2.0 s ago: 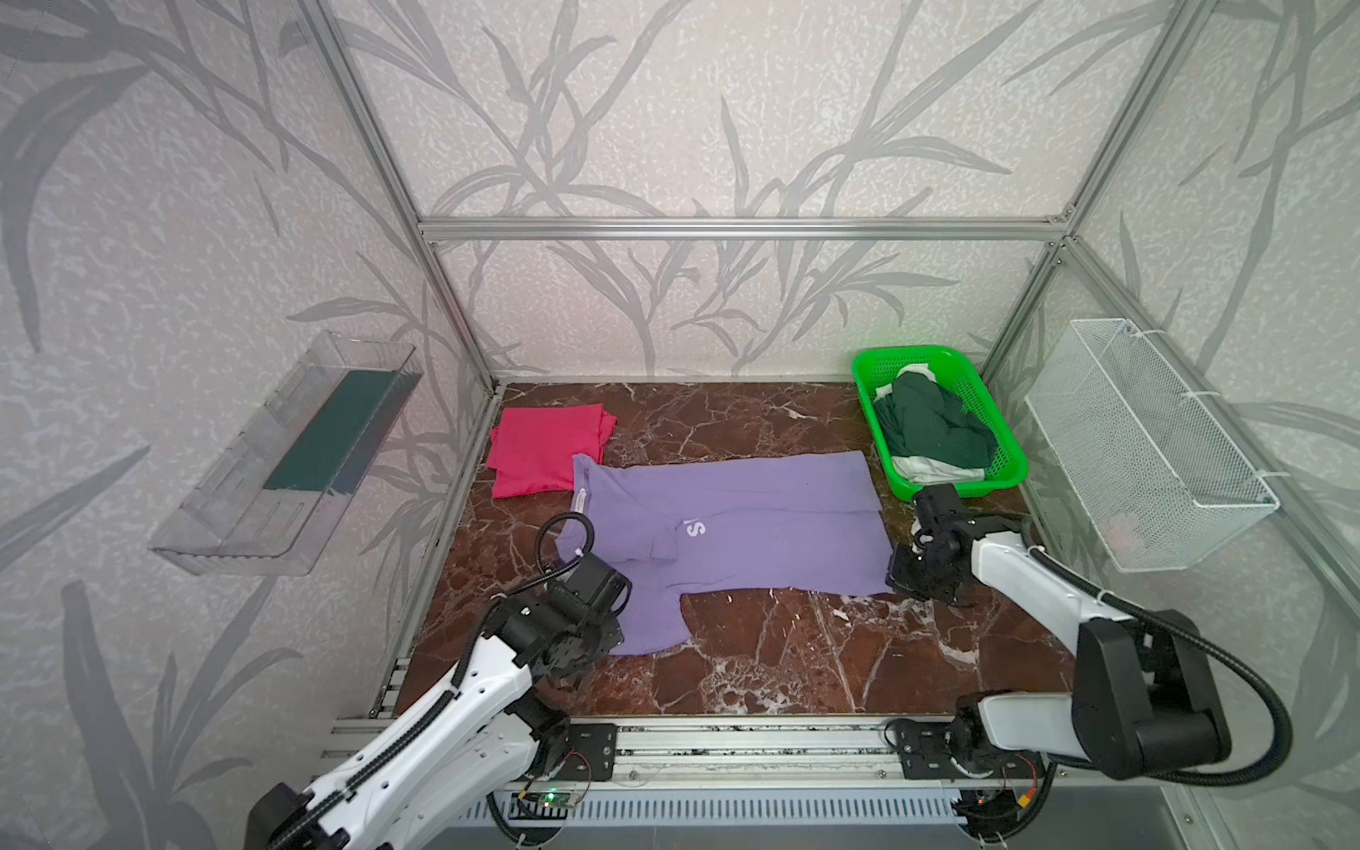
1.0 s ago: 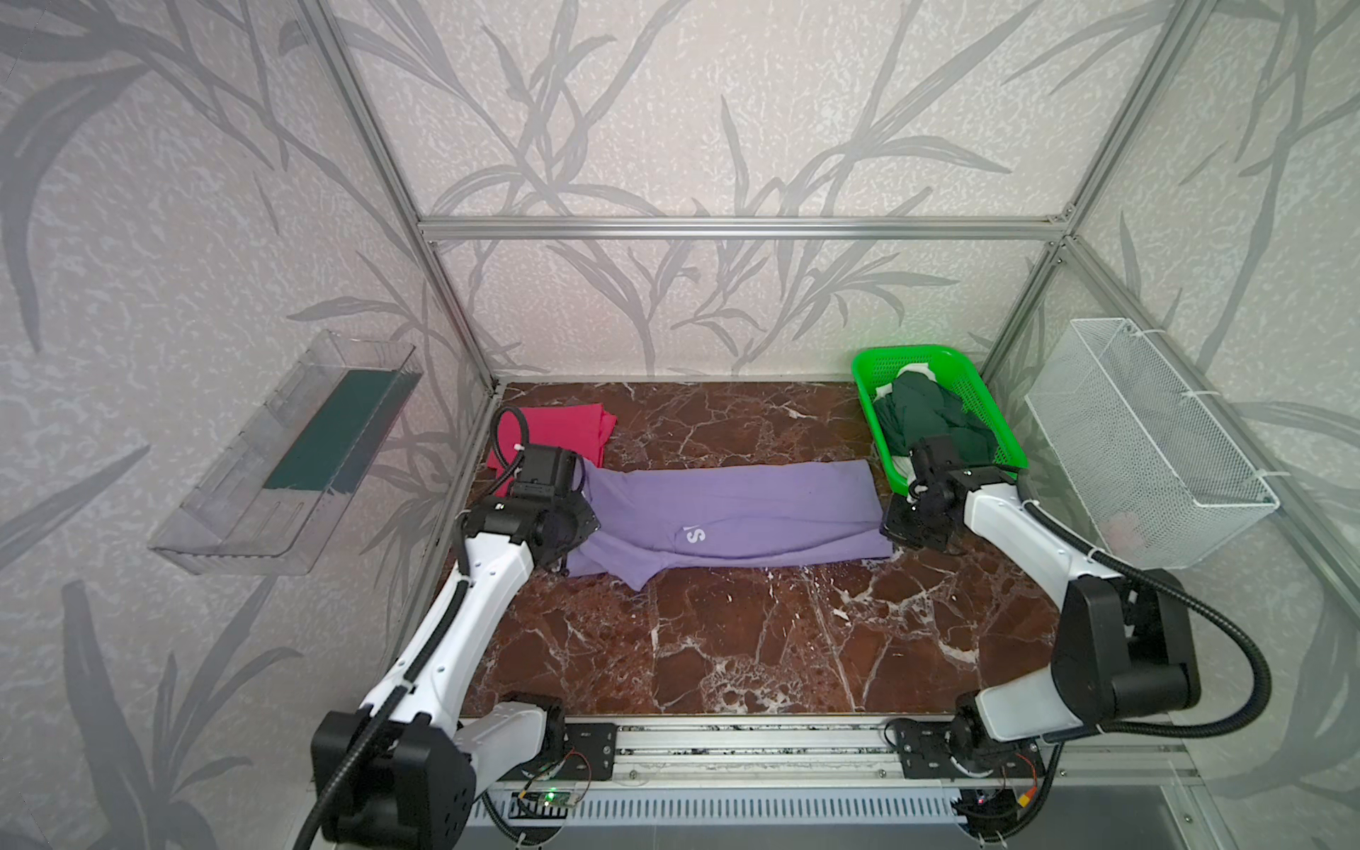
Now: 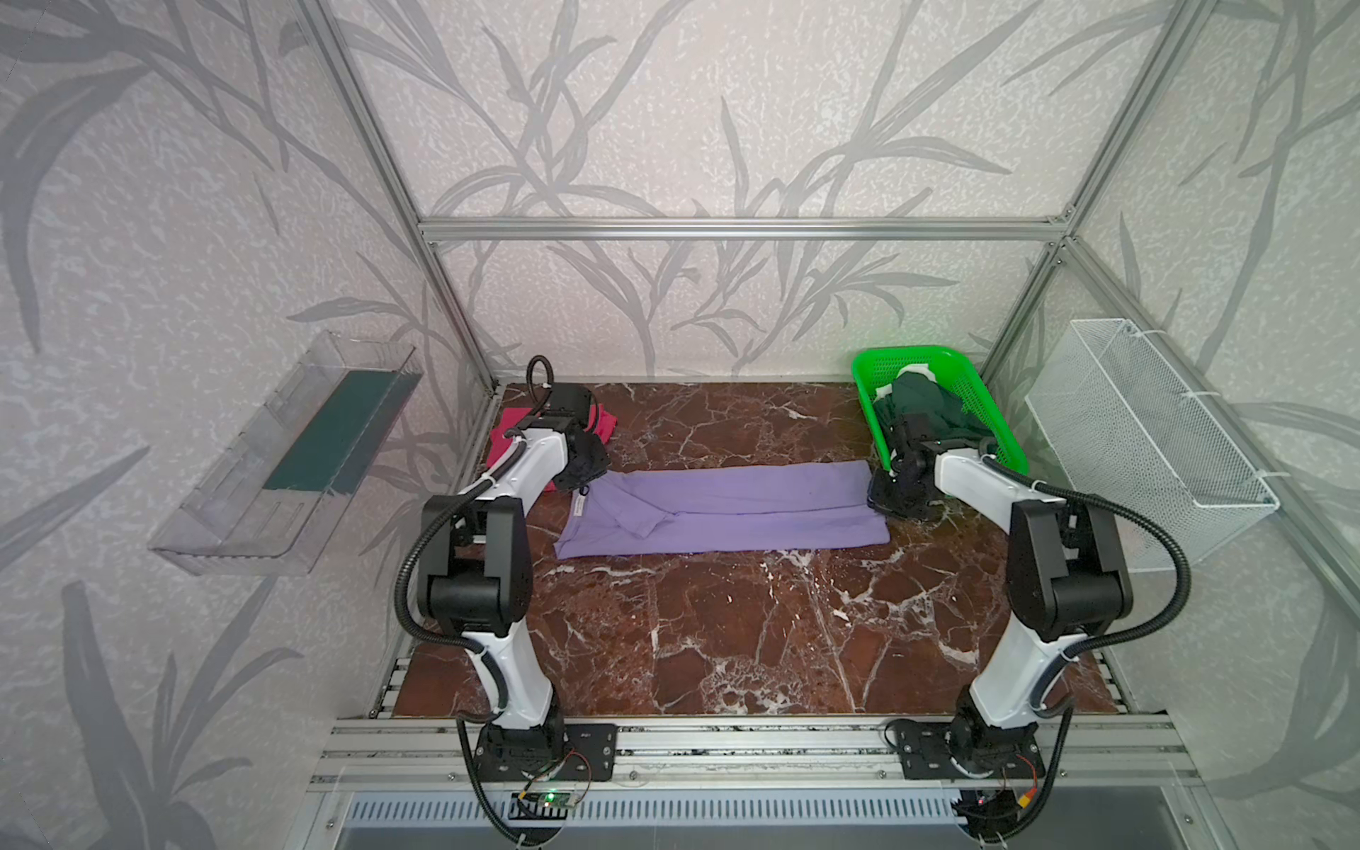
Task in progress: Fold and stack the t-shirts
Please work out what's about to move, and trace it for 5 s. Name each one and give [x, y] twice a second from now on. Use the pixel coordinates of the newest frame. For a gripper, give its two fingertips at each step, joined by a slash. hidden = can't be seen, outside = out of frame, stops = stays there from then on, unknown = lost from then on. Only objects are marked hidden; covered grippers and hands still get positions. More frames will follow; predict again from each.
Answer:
purple t-shirt: [725, 510] [725, 510] [725, 510] [725, 510] [726, 507] [725, 506] [725, 506] [727, 511] [729, 533] [729, 546] [729, 546]
robot's left gripper: [584, 476]/[595, 470] [603, 500]/[625, 492] [630, 526]/[653, 524] [642, 523]/[642, 523] [656, 482]/[656, 482] [651, 448]/[671, 452] [572, 539]/[595, 532] [577, 545]/[595, 536] [566, 591]/[584, 580] [591, 550]/[603, 544] [608, 505]/[620, 500]
robot's right gripper: [877, 509]/[882, 510] [848, 509]/[864, 512] [836, 529]/[851, 532] [841, 530]/[856, 534] [843, 529]/[857, 534] [844, 530]/[858, 534] [843, 530]/[858, 534] [845, 530]/[860, 535] [868, 576]/[883, 581] [866, 564]/[882, 568] [856, 558]/[872, 562]

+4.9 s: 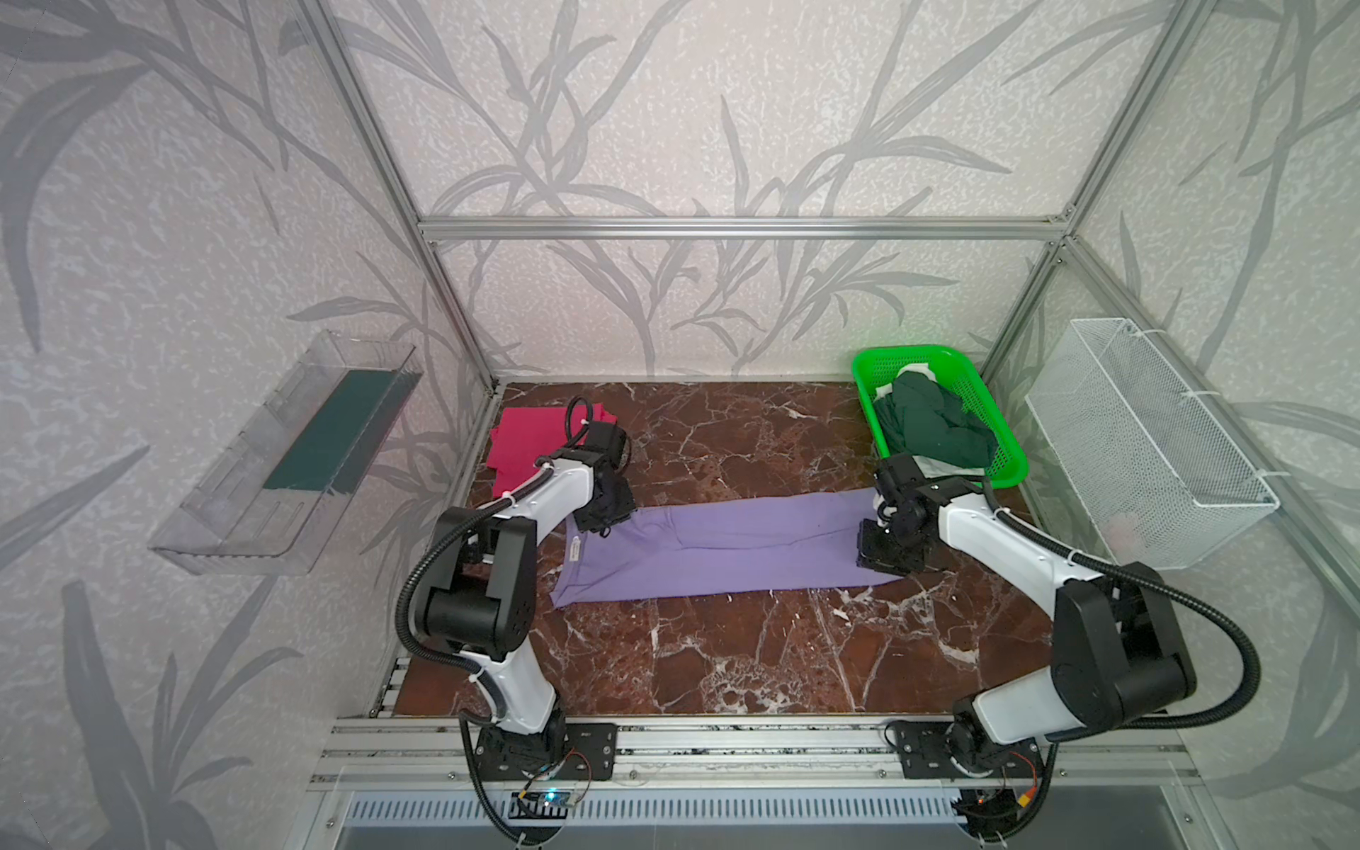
purple t-shirt: [729, 546] [729, 546] [729, 546] [729, 546] [729, 546] [729, 546] [732, 548] [769, 563] [769, 548] [703, 544] [703, 541]
robot's left gripper: [607, 522]/[619, 517] [596, 511]/[609, 506] [589, 544]/[602, 537] [588, 550]/[600, 543] [588, 551]/[601, 543] [586, 553]/[599, 545] [619, 543]/[638, 537] [661, 530]/[679, 526] [708, 441]/[724, 438] [699, 419]/[716, 413] [694, 412]/[711, 405]
robot's right gripper: [858, 564]/[874, 568] [836, 535]/[852, 538] [703, 515]/[717, 513] [662, 520]/[677, 519] [673, 519]/[674, 519] [689, 516]/[704, 516] [792, 520]/[808, 524] [833, 561]/[850, 566] [779, 582]/[795, 584] [695, 602]/[710, 602] [743, 575]/[761, 577]

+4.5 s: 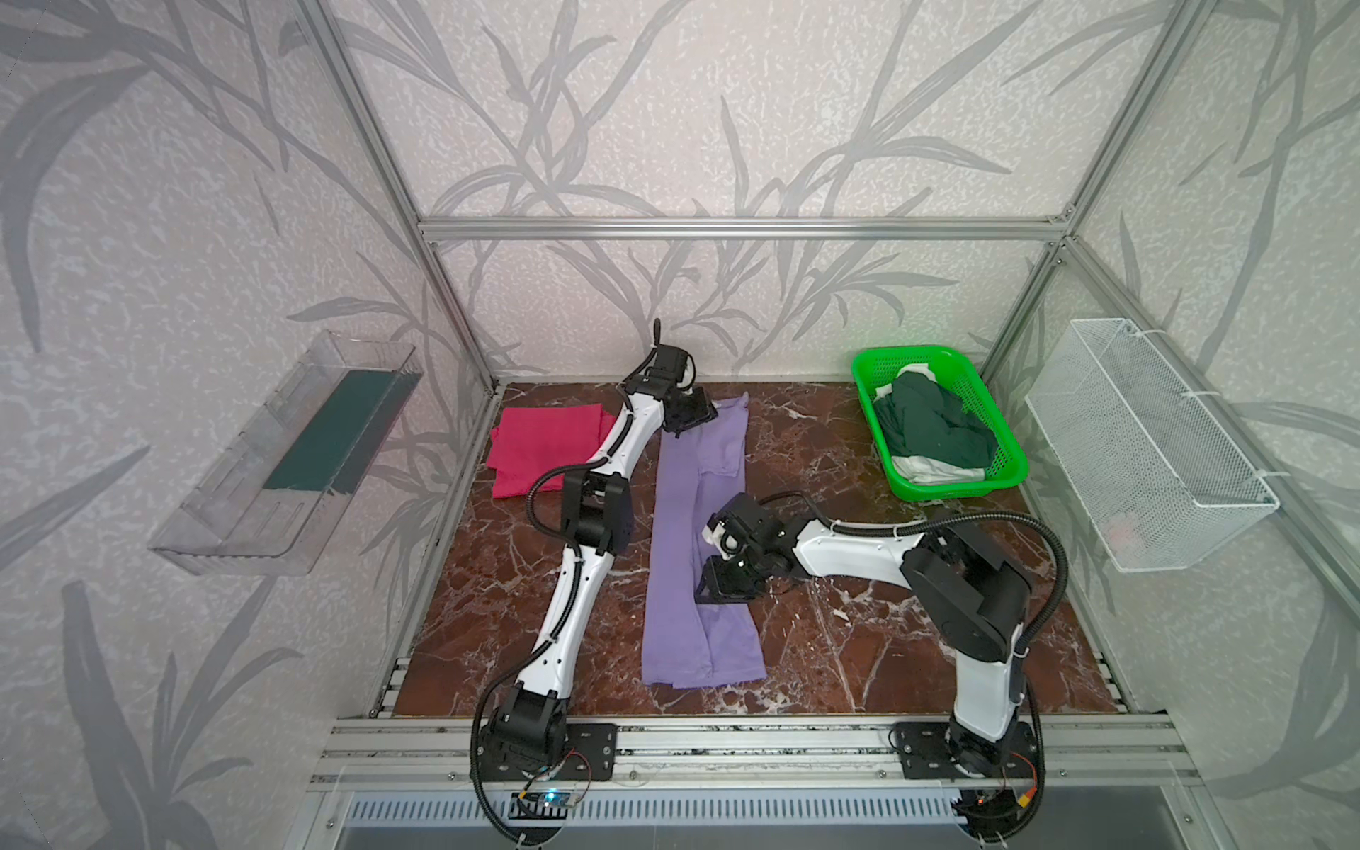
purple t-shirt: [703, 544] [703, 541] [702, 538] [701, 535] [701, 535] [701, 535] [701, 539] [708, 545] [709, 522] [707, 501] [703, 493]
robot's left gripper: [699, 419]/[716, 413] [694, 412]/[711, 405] [659, 484]/[681, 477] [636, 596]/[659, 587] [633, 653]/[657, 642] [646, 661]/[655, 657] [653, 664]/[653, 663] [652, 668]/[653, 668] [660, 609]/[660, 609] [654, 552]/[654, 552] [660, 504]/[660, 503]
robot's right gripper: [695, 602]/[710, 602] [743, 575]/[761, 577] [788, 567]/[809, 569] [781, 633]/[804, 634] [743, 655]/[764, 656] [747, 659]/[763, 660] [753, 670]/[755, 670] [783, 678]/[784, 678] [782, 604]/[783, 605] [759, 543]/[760, 543] [744, 505]/[745, 505]

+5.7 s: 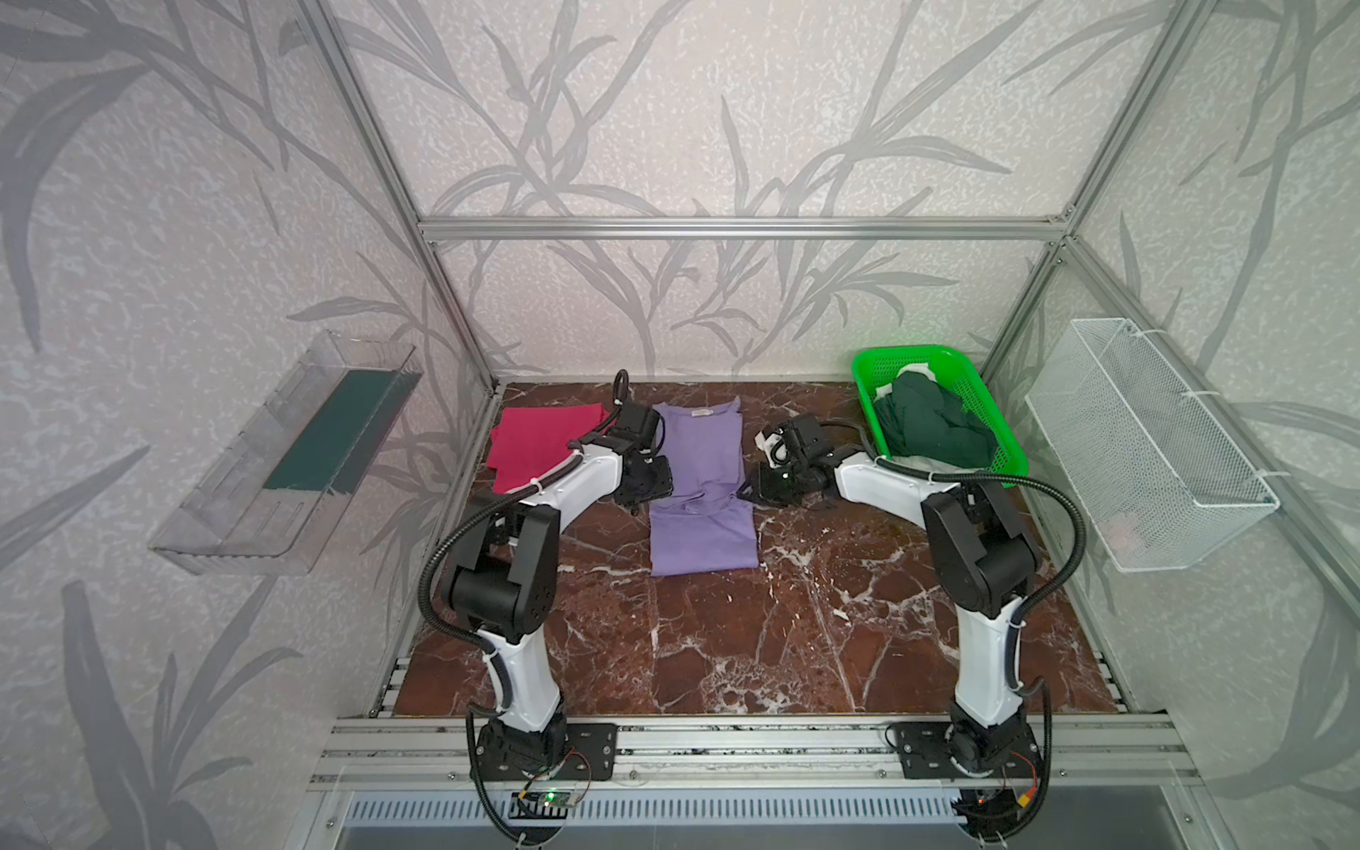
robot's left gripper: [649, 493]/[668, 488] [684, 511]/[700, 509] [694, 514]/[709, 512] [668, 465]/[683, 461] [669, 478]/[681, 475] [666, 477]/[677, 473] [694, 515]/[704, 512] [712, 544]/[722, 542] [683, 560]/[693, 558] [661, 580]/[672, 577] [656, 589]/[678, 582]
robot's right gripper: [737, 494]/[747, 496] [725, 542]/[726, 542] [733, 570]/[733, 570] [736, 570]/[736, 570] [724, 500]/[725, 501] [736, 493]/[737, 493] [749, 521]/[749, 521] [754, 554]/[754, 554] [761, 554]/[761, 555] [764, 557]/[764, 557] [774, 558]/[789, 562]

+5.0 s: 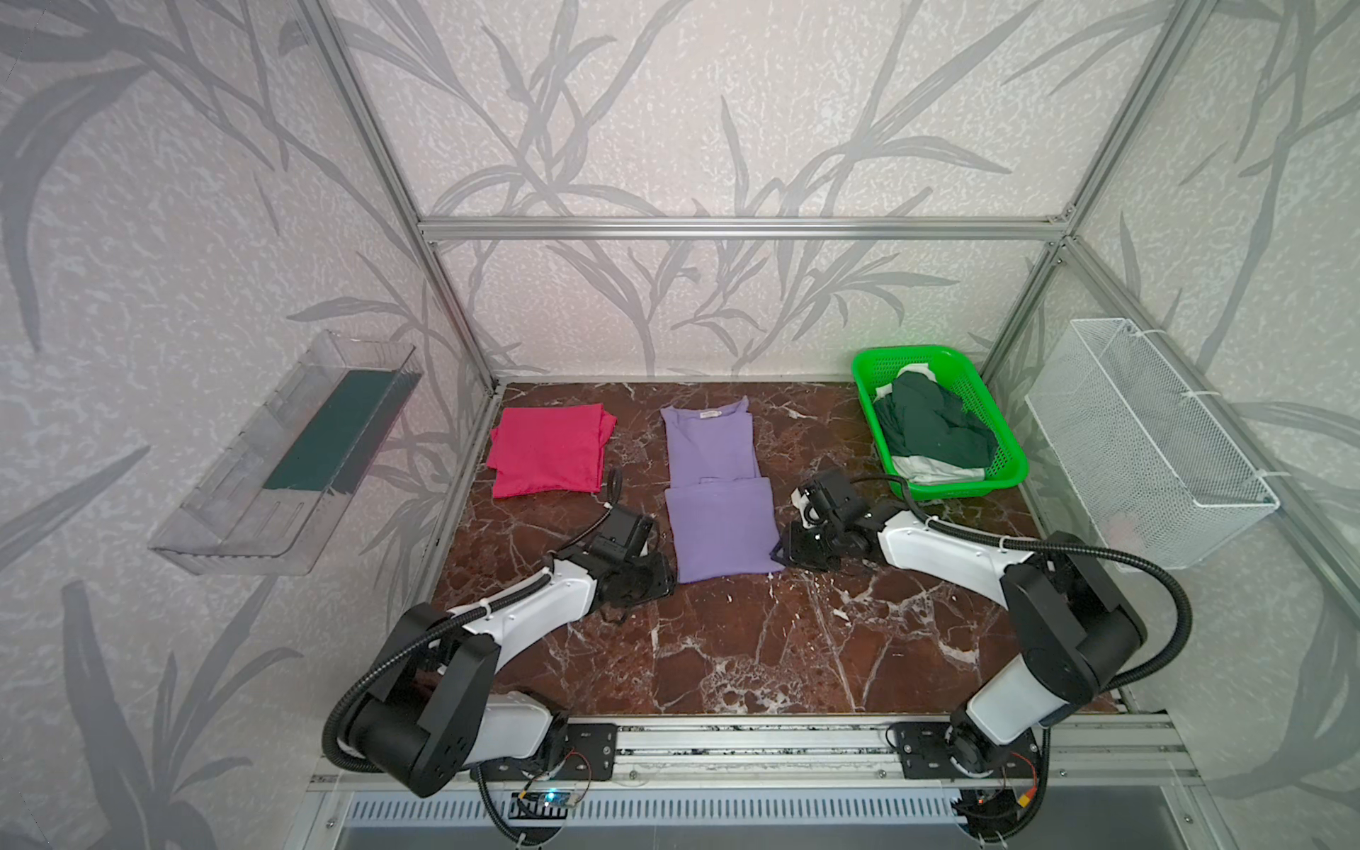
purple t-shirt: [718, 493] [718, 493] [718, 493] [720, 500] [728, 524] [727, 510] [721, 500] [715, 484] [720, 484] [718, 501] [715, 519]
robot's left gripper: [655, 589]/[677, 582] [670, 581]/[688, 575] [676, 578]/[687, 574] [683, 581]/[683, 581] [680, 600]/[681, 600] [678, 541]/[679, 541] [674, 475]/[674, 474] [686, 431]/[687, 431] [687, 459]/[687, 458] [675, 518]/[675, 518] [661, 488]/[679, 481]
robot's right gripper: [772, 556]/[787, 560] [781, 574]/[796, 578] [773, 567]/[788, 571] [774, 570]/[775, 570] [785, 609]/[786, 609] [791, 548]/[792, 548] [768, 485]/[769, 485] [761, 449]/[761, 450] [759, 457]/[760, 457] [758, 507]/[759, 507] [753, 488]/[766, 493]

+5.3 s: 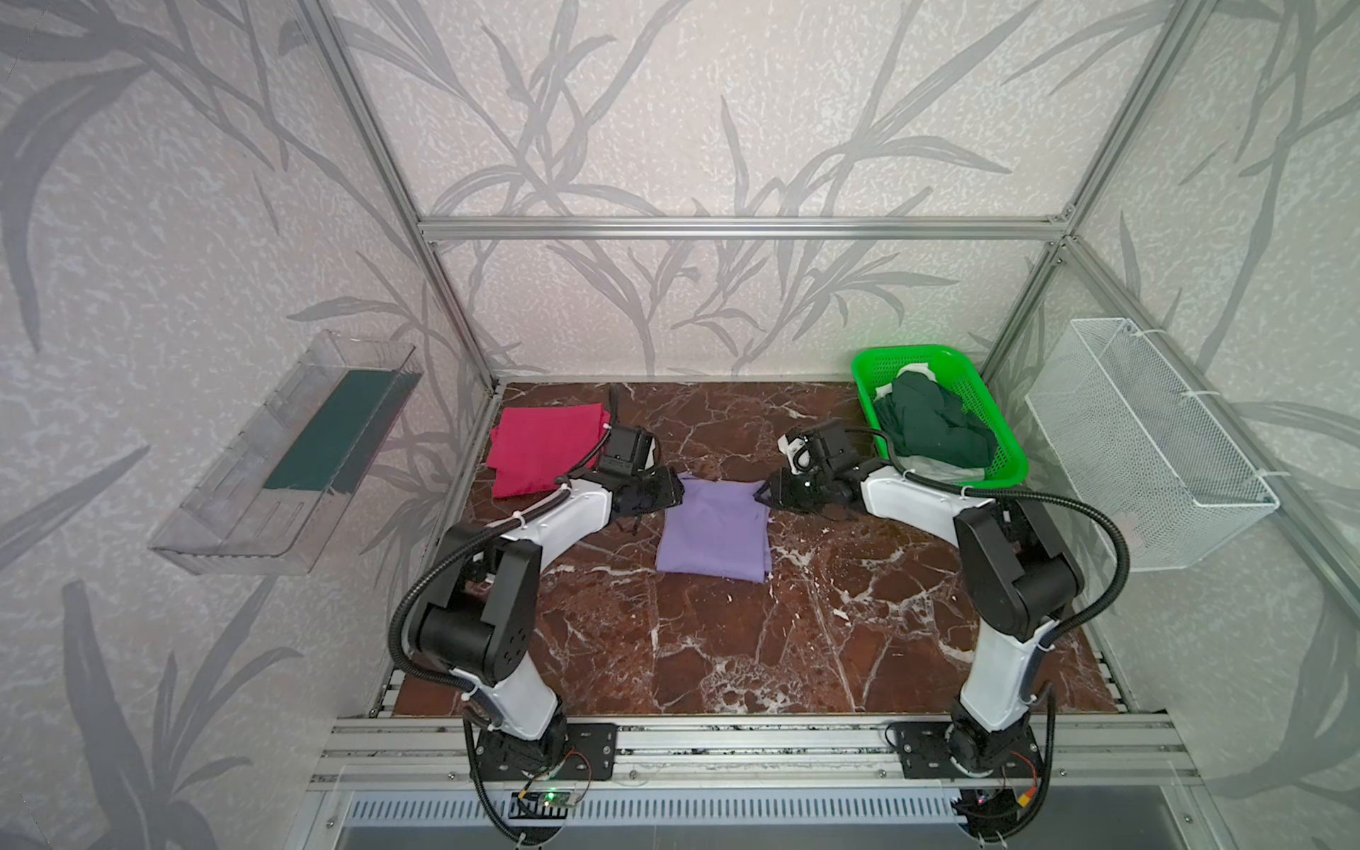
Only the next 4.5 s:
robot's left gripper: [659, 496]/[684, 490] [688, 477]/[703, 472] [688, 479]/[701, 475] [704, 494]/[719, 491] [684, 530]/[699, 526] [706, 532]/[720, 530] [717, 565]/[730, 563] [697, 569]/[712, 568] [686, 577]/[700, 575] [681, 583]/[695, 581]
robot's right gripper: [755, 498]/[767, 501] [736, 498]/[742, 499] [740, 493]/[746, 495] [751, 496]/[759, 498] [760, 528]/[767, 530] [751, 526]/[760, 528] [751, 570]/[759, 573] [756, 562]/[765, 565] [712, 561]/[720, 562] [679, 499]/[688, 501]

